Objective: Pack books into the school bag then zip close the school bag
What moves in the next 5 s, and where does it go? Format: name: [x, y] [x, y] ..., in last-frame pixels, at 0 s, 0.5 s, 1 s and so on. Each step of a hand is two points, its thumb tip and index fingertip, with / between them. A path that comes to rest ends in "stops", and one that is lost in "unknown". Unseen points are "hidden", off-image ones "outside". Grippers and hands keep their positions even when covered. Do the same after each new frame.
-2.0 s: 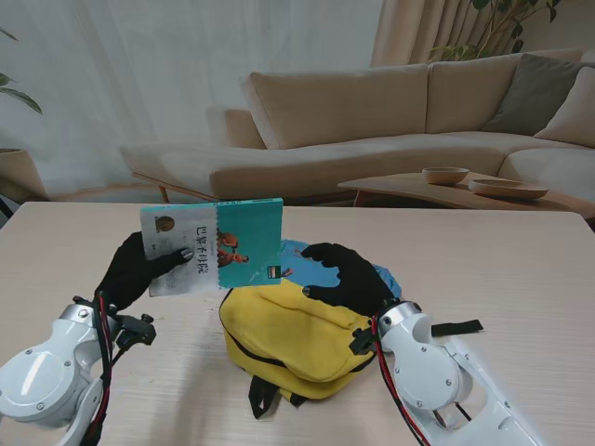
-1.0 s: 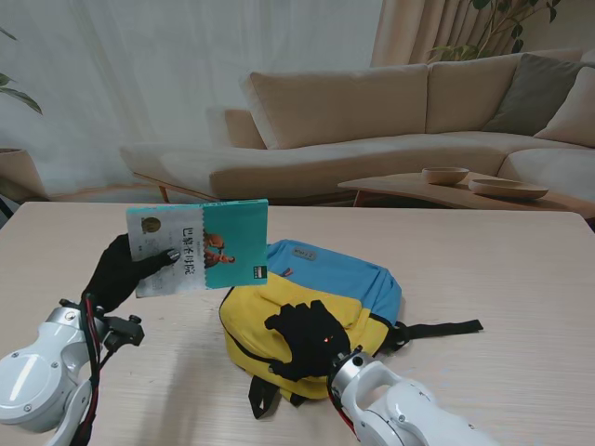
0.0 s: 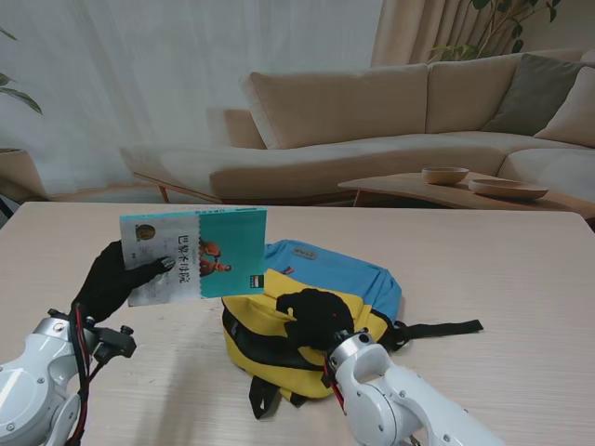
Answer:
teal and white book: [195, 256] [196, 284] [204, 305] [234, 303] [258, 298] [277, 298] [290, 292] [300, 295] stops
left robot hand: [172, 262]/[159, 245] [173, 288]/[163, 269] [182, 307]/[174, 286] [214, 303]/[204, 284] [237, 297]/[226, 280] [256, 295]/[244, 279] [271, 288]/[258, 275] [281, 289]/[268, 276] [284, 293]/[270, 278] stops
right robot hand: [287, 328]/[278, 308] [300, 287]/[292, 266] [308, 253]/[299, 231] [301, 244]/[293, 225] [297, 246]/[289, 227] [294, 249]/[286, 231] [292, 252]/[284, 233] [291, 255]/[284, 236] [294, 250]/[285, 232] stops

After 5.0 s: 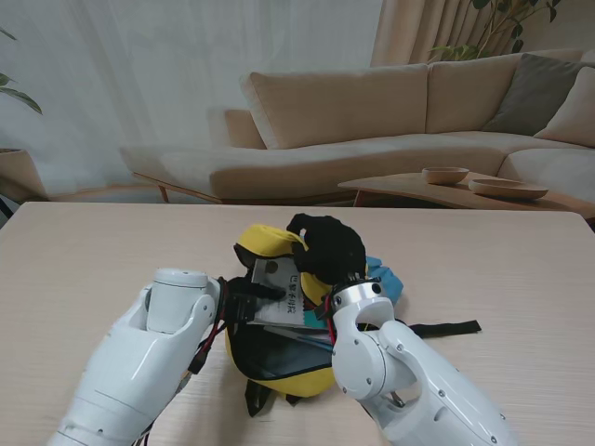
teal and white book: [303, 294] [307, 295] [306, 295] [301, 298] [297, 301] [299, 304] [302, 306] stops
left robot hand: [284, 294]/[270, 280] [289, 297]/[273, 282] [285, 295]/[271, 281] [274, 291]/[262, 281] [266, 296]/[255, 284] [268, 297]/[257, 285] [271, 298]/[259, 285] [268, 291]/[255, 280] [259, 288]/[245, 275] [236, 279]/[223, 262] [215, 276]/[203, 251]
right robot hand: [295, 247]/[287, 230] [295, 248]/[287, 230] [295, 247]/[287, 230] [295, 247]/[287, 230] [295, 247]/[287, 230] [295, 247]/[288, 230] [295, 246]/[288, 230] [295, 246]/[289, 229] [297, 244]/[290, 228] [295, 251]/[288, 234] [286, 290]/[278, 274]

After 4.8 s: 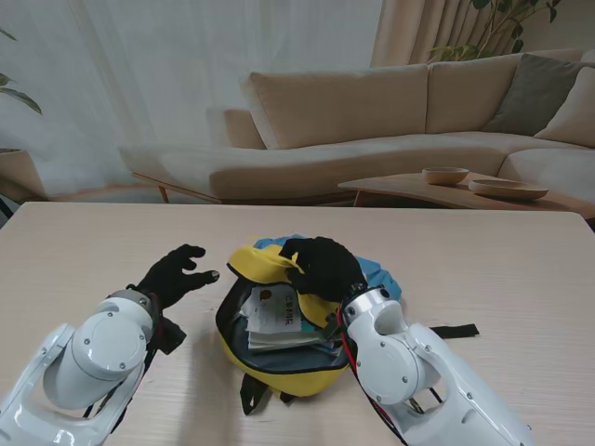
left robot hand: [218, 275]/[205, 252] [210, 277]/[200, 250] [212, 286]/[208, 255] [201, 290]/[201, 257] [194, 289]/[195, 257] [192, 289]/[193, 257] [193, 291]/[193, 259] [198, 297]/[200, 268] [213, 303]/[219, 281] [223, 304]/[227, 284] [232, 303]/[235, 283]
right robot hand: [288, 272]/[281, 255] [283, 320]/[274, 306] [281, 351]/[271, 338] [280, 359]/[271, 333] [276, 332]/[269, 297] [282, 326]/[273, 288] [302, 334]/[278, 300] [322, 336]/[282, 305] [327, 337]/[286, 305] [310, 336]/[286, 294] [304, 336]/[285, 292]

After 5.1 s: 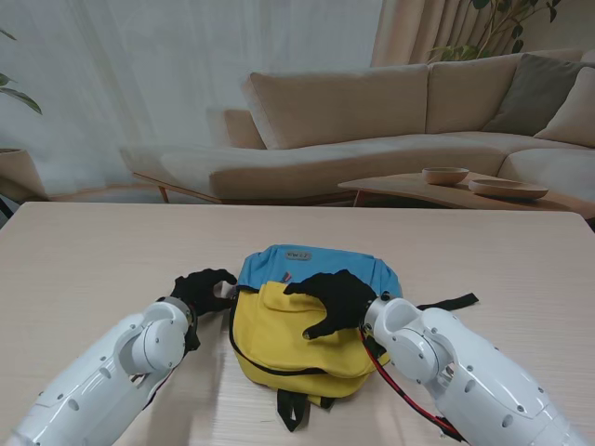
left robot hand: [233, 302]/[236, 282] [234, 301]/[236, 285] [231, 299]/[232, 289] [226, 298]/[228, 291] [221, 300]/[225, 293] [218, 298]/[226, 289] [216, 295]/[223, 289] [218, 296]/[224, 295] [222, 294]/[228, 288] [226, 292]/[231, 284] [223, 301]/[232, 297]
right robot hand: [304, 335]/[284, 293] [304, 334]/[285, 292] [305, 333]/[286, 292] [303, 332]/[285, 292] [302, 331]/[284, 291] [300, 329]/[283, 290] [295, 314]/[283, 283] [292, 306]/[289, 290] stops

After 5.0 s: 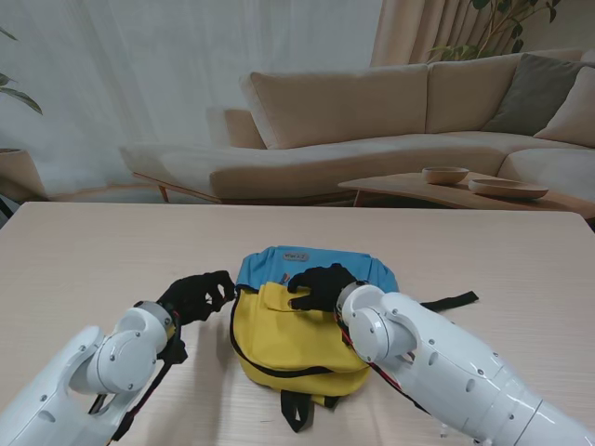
left robot hand: [223, 301]/[232, 297] [222, 317]/[231, 315] [232, 338]/[242, 340] [235, 369]/[244, 376] [253, 386]/[263, 393] [261, 391]/[271, 398] [254, 376]/[263, 384] [236, 370]/[247, 370] [230, 367]/[242, 360] stops
right robot hand: [290, 303]/[288, 290] [284, 296]/[286, 288] [282, 295]/[285, 287] [280, 297]/[285, 288] [278, 297]/[285, 289] [279, 297]/[285, 289] [278, 300]/[283, 289] [283, 321]/[272, 300] [281, 346]/[268, 324] [270, 365]/[258, 344] [257, 374]/[244, 358]

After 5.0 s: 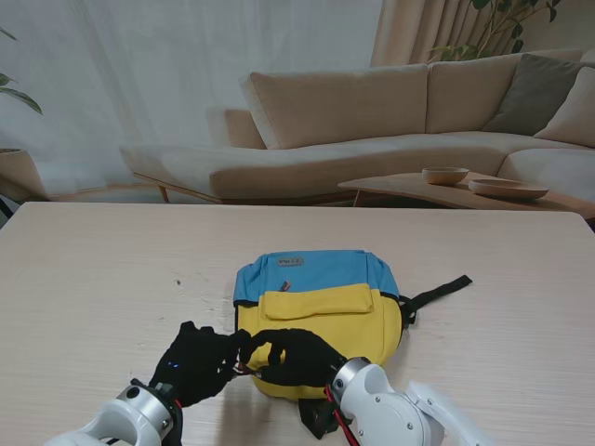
left robot hand: [234, 367]/[244, 359] [239, 366]/[246, 360] [241, 363]/[253, 354] [244, 360]/[254, 345] [232, 352]/[237, 332] [218, 344]/[232, 322] [235, 361]/[254, 337] [246, 367]/[260, 355] [243, 362]/[253, 359] [239, 358]/[249, 357] [236, 357]/[245, 356]
right robot hand: [257, 374]/[244, 358] [251, 382]/[245, 365] [248, 387]/[242, 373] [246, 391]/[244, 377] [245, 397]/[247, 384] [250, 400]/[251, 387] [258, 404]/[258, 391] [262, 405]/[262, 392] [275, 403]/[275, 389] [310, 400]/[308, 384] [336, 395]/[334, 380]

